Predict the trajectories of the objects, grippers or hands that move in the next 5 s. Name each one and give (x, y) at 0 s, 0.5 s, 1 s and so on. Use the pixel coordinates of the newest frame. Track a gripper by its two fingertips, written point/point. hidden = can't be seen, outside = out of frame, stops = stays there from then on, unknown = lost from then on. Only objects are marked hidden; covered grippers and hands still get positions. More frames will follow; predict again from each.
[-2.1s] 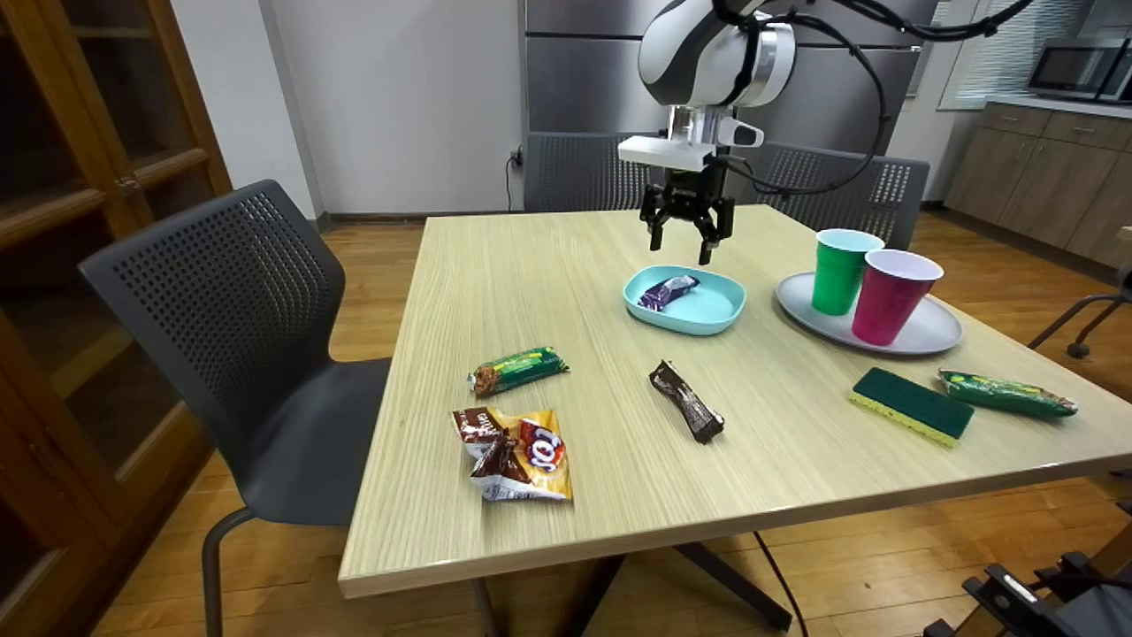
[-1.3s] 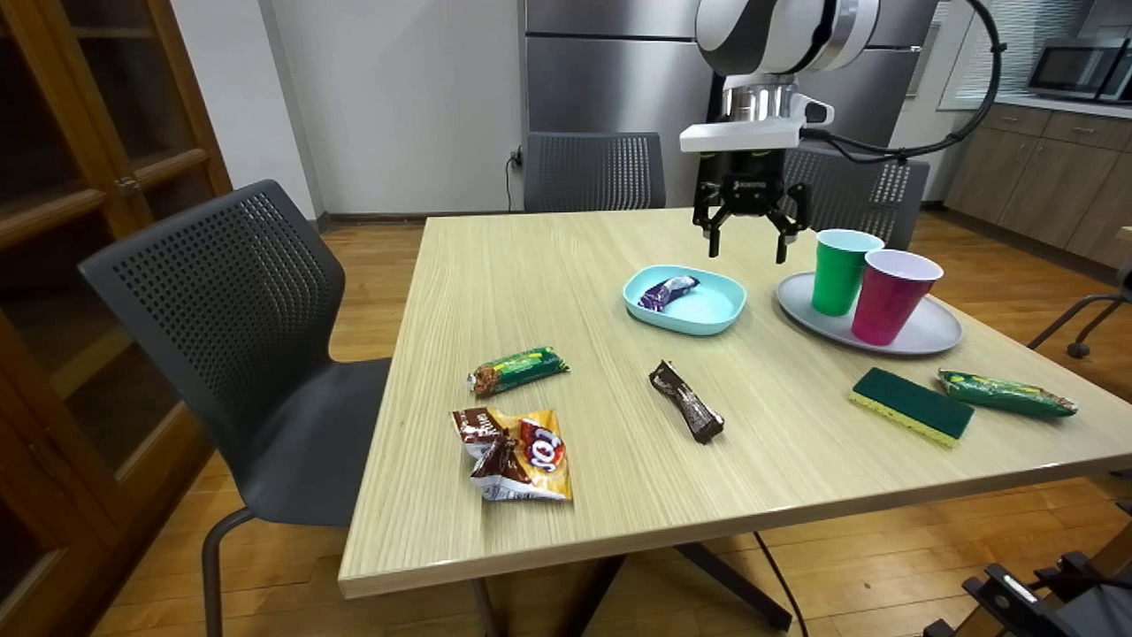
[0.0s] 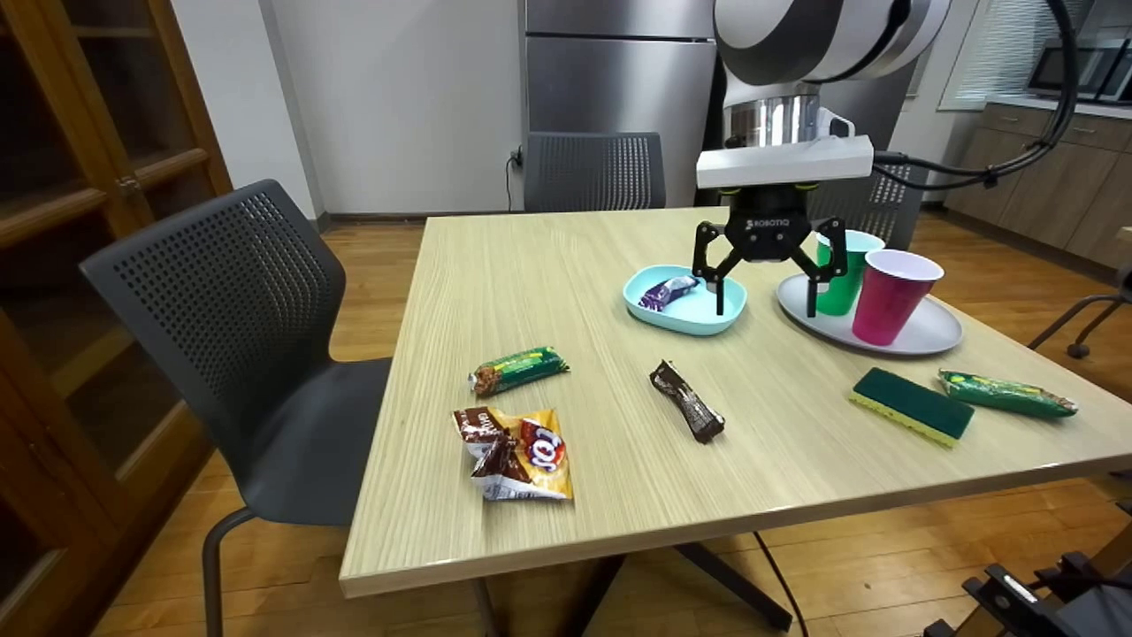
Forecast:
gripper: (807, 314)/(725, 314) (811, 314)/(729, 314) (808, 333)/(728, 341) (787, 372)/(712, 391) (778, 368)/(711, 394) (752, 348)/(685, 369) (724, 354)/(663, 379) (715, 371)/(659, 398) (708, 384)/(669, 404) (694, 397)/(686, 401) (694, 397)/(686, 401)

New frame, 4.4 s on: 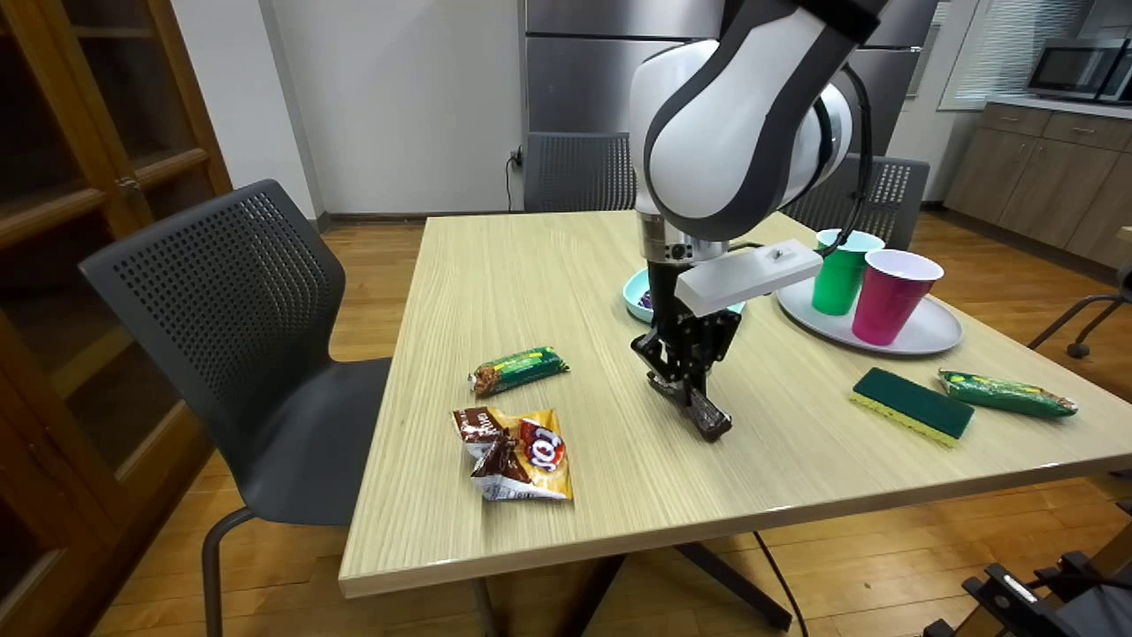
dark brown snack bar: (692, 403) (690, 387) (689, 372) (689, 350) (692, 315) (695, 281) (700, 267) (706, 283) (713, 300) stops
gripper: (696, 396)/(684, 403) (694, 397)/(686, 401) (694, 388)/(685, 391) (691, 343)/(681, 345) (699, 295)/(689, 294) (707, 261)/(698, 259) (698, 266)/(690, 264) (690, 276)/(682, 274) (695, 280)/(680, 275) (713, 279)/(668, 267) (717, 266)/(660, 253)

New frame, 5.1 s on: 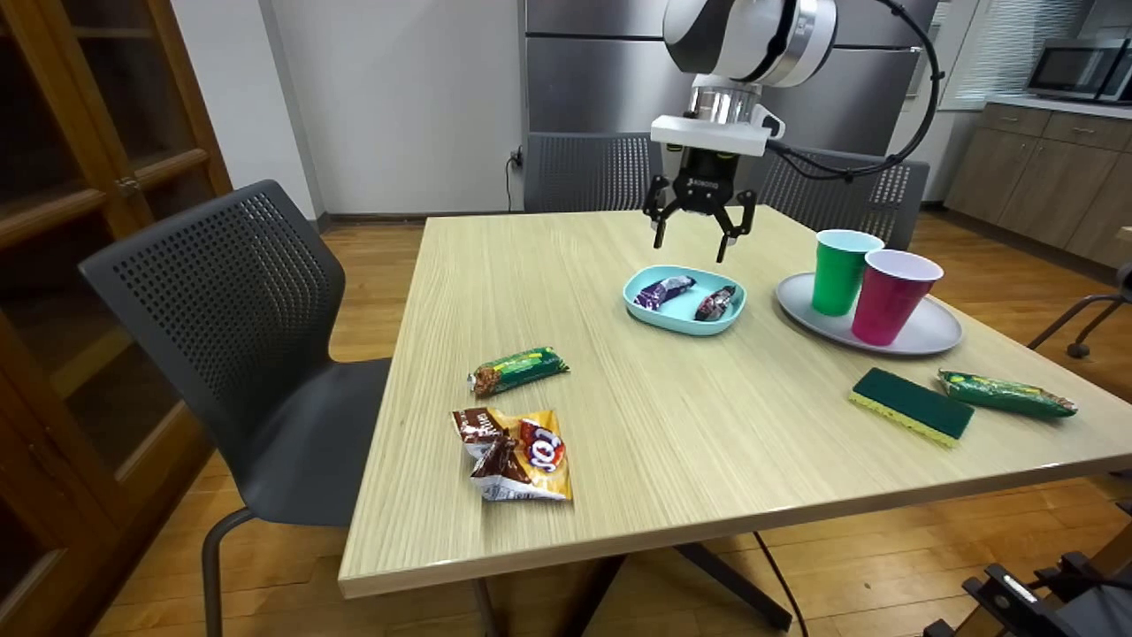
gripper: (718, 262)/(660, 250) (719, 266)/(653, 260) (722, 271)/(655, 266) (721, 271)/(655, 266) (674, 287)/(606, 281) (603, 319)/(540, 305) (572, 339)/(519, 320) (551, 359)/(505, 335) (544, 372)/(502, 348) (541, 375)/(499, 350) (527, 373)/(504, 359)

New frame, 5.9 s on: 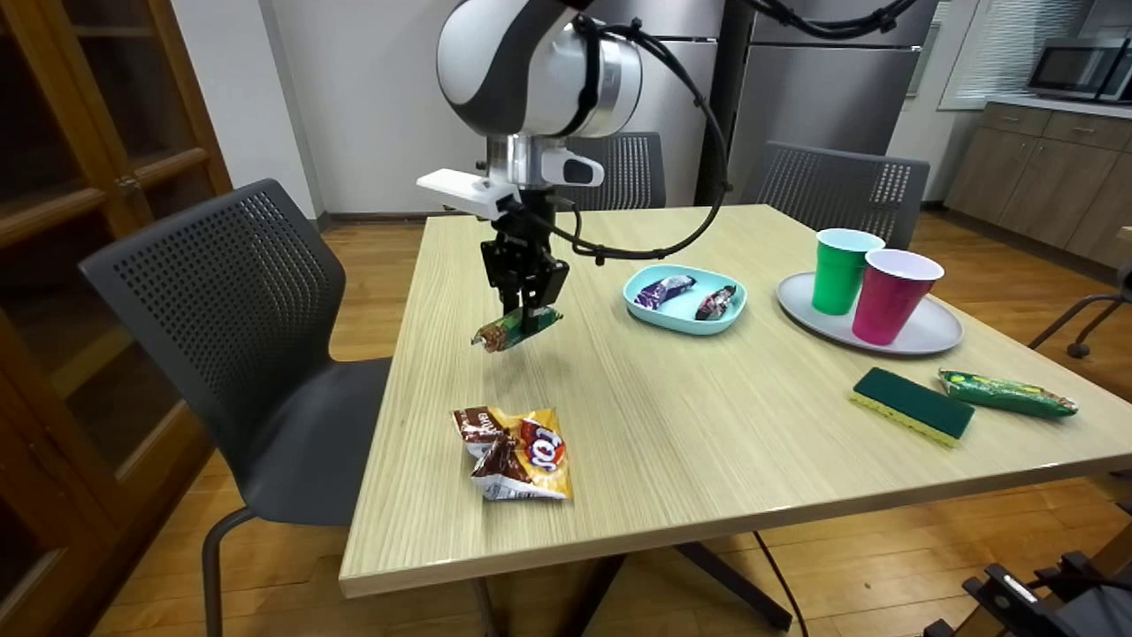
green granola bar: (516, 327) (576, 280) (635, 234) (659, 248) (683, 261) (696, 272) (686, 285) (683, 300) stops
gripper: (529, 334)/(510, 326) (586, 264)/(567, 257) (648, 242)/(628, 235) (691, 243)/(670, 237) (710, 263)/(688, 258) (708, 278)/(687, 273) (700, 280)/(680, 275) (707, 276)/(666, 266) (715, 253)/(661, 240) (734, 247)/(674, 237) (763, 252)/(698, 247)

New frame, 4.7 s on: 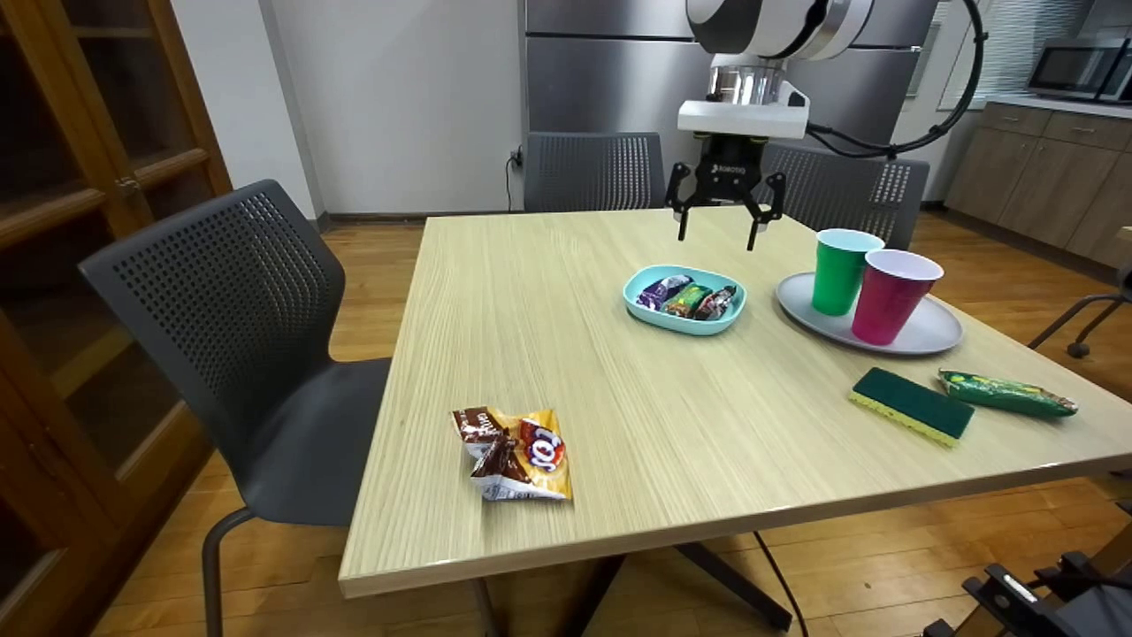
gripper: (747, 250)/(684, 242) (770, 254)/(705, 250) (770, 255)/(705, 252) (783, 245)/(722, 249) (818, 246)/(759, 253) (863, 261)/(808, 272) (897, 266)/(853, 283) (901, 267)/(858, 284) (908, 272)/(868, 291) (948, 276)/(913, 299) (980, 272)/(950, 298)

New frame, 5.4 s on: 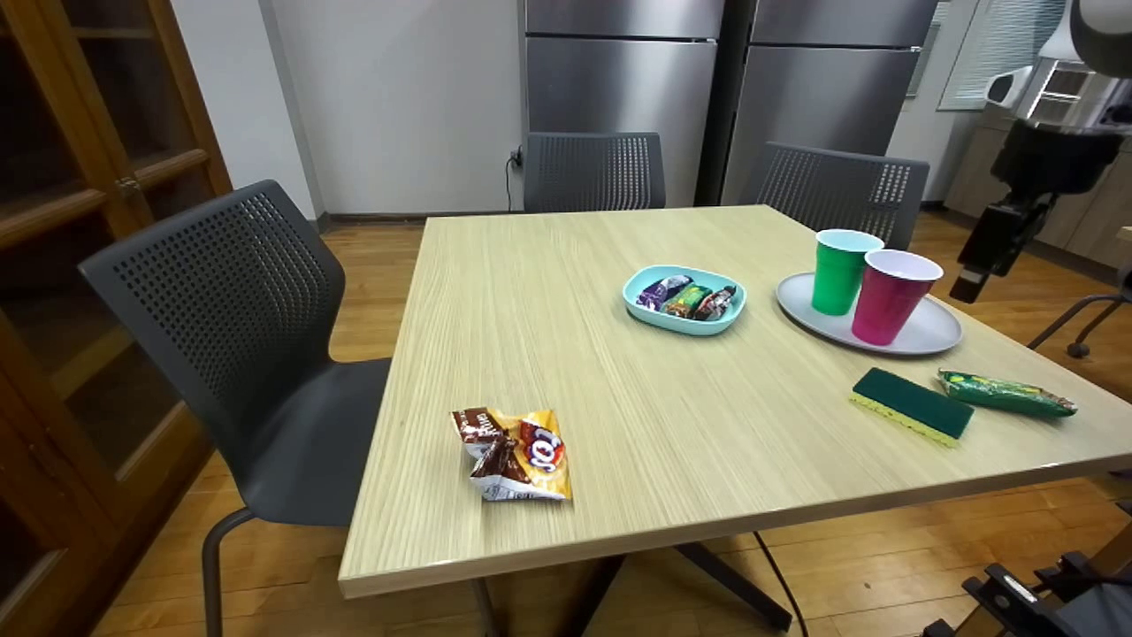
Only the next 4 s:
gripper: (990, 272)/(966, 299) (998, 282)/(980, 311) (1001, 289)/(991, 323) (999, 300)/(995, 337) (1005, 317)/(1006, 354) (1006, 335)/(1008, 372) (997, 346)/(999, 382) (993, 354)/(995, 390) (996, 369)/(999, 406)

